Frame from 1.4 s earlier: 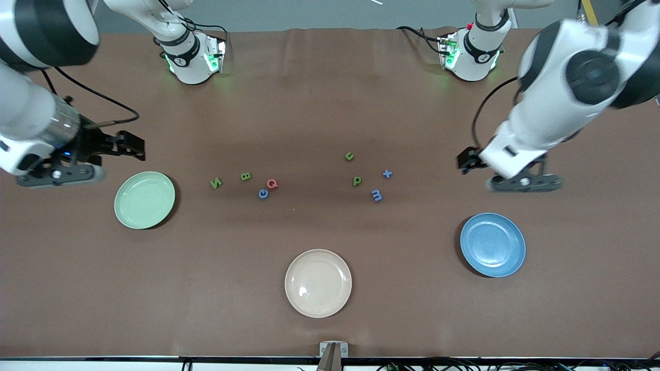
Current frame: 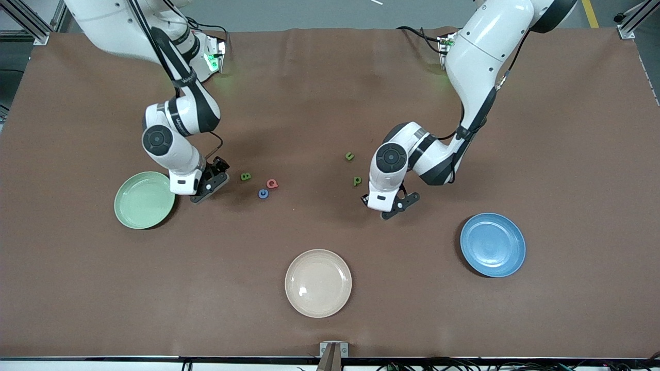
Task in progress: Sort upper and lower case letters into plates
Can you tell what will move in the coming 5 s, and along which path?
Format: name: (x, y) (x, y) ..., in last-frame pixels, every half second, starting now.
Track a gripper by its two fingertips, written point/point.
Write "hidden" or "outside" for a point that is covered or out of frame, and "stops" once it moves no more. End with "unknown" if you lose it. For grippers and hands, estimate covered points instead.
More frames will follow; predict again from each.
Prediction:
robot's left gripper: (372, 202)/(387, 193) (373, 198)/(380, 194) (402, 217)/(408, 212) (476, 234)/(483, 230) (493, 237)/(505, 230) (455, 229)/(478, 216) (400, 203)/(419, 190) (385, 185)/(400, 171) (385, 182)/(397, 169) (382, 179)/(389, 170) (392, 199)/(396, 194)
robot's right gripper: (203, 192)/(224, 175) (209, 194)/(226, 180) (207, 191)/(225, 177) (210, 188)/(221, 179) (205, 185)/(212, 179) (122, 186)/(131, 179) (117, 196)/(126, 190) (128, 199)/(136, 193) (124, 201)/(138, 191) (115, 204)/(141, 189) (176, 173)/(206, 167)

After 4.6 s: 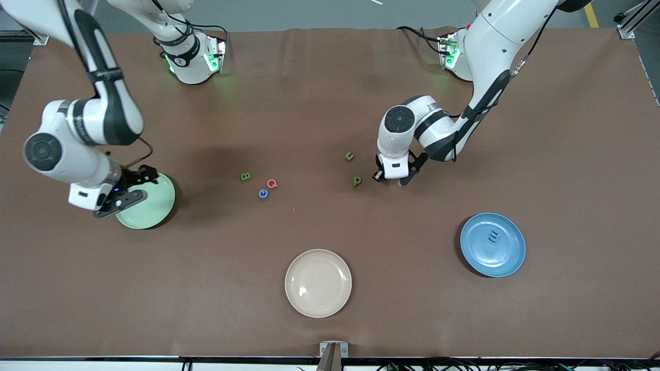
robot's left gripper: (383, 178)/(387, 172) (408, 212)/(412, 207) (472, 233)/(477, 228) (476, 232)/(486, 225) (430, 229)/(451, 214) (371, 199)/(393, 188) (344, 187)/(364, 180) (347, 187)/(364, 182) (349, 185)/(357, 183) (374, 208)/(381, 205) (444, 243)/(452, 239)
robot's right gripper: (125, 197)/(153, 183) (195, 168)/(225, 164) (225, 171)/(252, 168) (232, 175)/(256, 172) (239, 174)/(260, 171) (237, 176)/(258, 173) (238, 178)/(258, 175) (241, 179)/(254, 178) (242, 180)/(252, 178) (226, 175)/(237, 174) (150, 185)/(161, 181)

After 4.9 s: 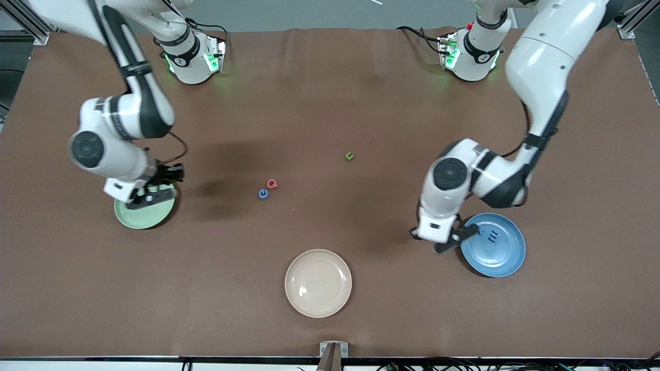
robot's left gripper: (426, 237)/(433, 233) (472, 248)/(479, 244) (475, 254)/(490, 244) (425, 232)/(447, 217) (375, 199)/(394, 182) (351, 176)/(367, 159) (345, 166)/(357, 152) (345, 161)/(353, 152) (352, 170)/(356, 165) (403, 212)/(409, 206) (467, 236)/(474, 232)
robot's right gripper: (169, 183)/(179, 179) (135, 194)/(145, 189) (143, 198)/(152, 195) (136, 200)/(158, 191) (187, 173)/(214, 172) (229, 178)/(256, 183) (239, 187)/(266, 191) (251, 191)/(276, 193) (256, 193)/(272, 195) stops

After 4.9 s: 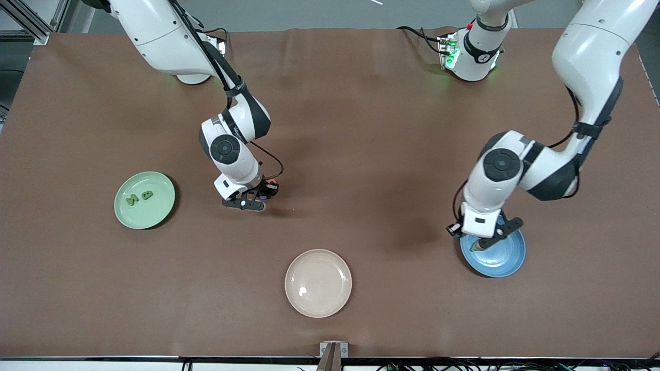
robot's left gripper: (460, 235)/(467, 231) (498, 240)/(505, 237) (507, 242)/(515, 239) (508, 252)/(537, 245) (509, 235)/(545, 226) (533, 214)/(574, 206) (534, 190)/(580, 183) (560, 150)/(608, 145) (550, 124)/(595, 122) (551, 117)/(595, 114) (550, 117)/(594, 115)
robot's right gripper: (260, 195)/(269, 196) (215, 176)/(226, 177) (150, 186)/(161, 185) (142, 198)/(152, 195) (147, 200)/(156, 197) (152, 197)/(161, 195) (151, 197)/(164, 193) (138, 186)/(166, 179) (206, 159)/(237, 158) (244, 166)/(273, 167) (255, 173)/(281, 177)

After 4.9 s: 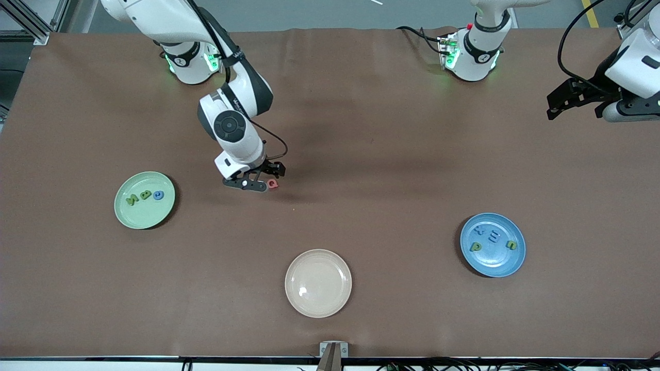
robot's right gripper: (251, 172)/(277, 176) (258, 178)/(282, 182) (258, 181)/(281, 185) (262, 183)/(282, 187) (267, 185)/(279, 187) (267, 185)/(278, 187) (244, 181)/(256, 183) (165, 202)/(179, 201) (136, 215)/(148, 212) (138, 218)/(150, 214) (136, 218)/(154, 213)

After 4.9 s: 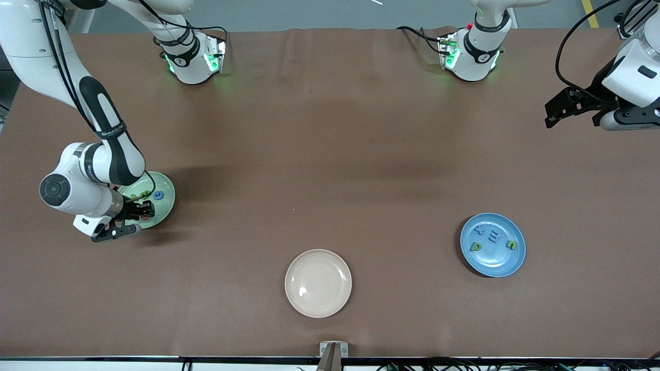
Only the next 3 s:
robot's right gripper: (139, 218)/(152, 214) (121, 203)/(149, 199) (116, 153)/(150, 152) (48, 120)/(89, 121) (32, 121)/(73, 123) (32, 129)/(74, 131) (32, 138)/(73, 141)

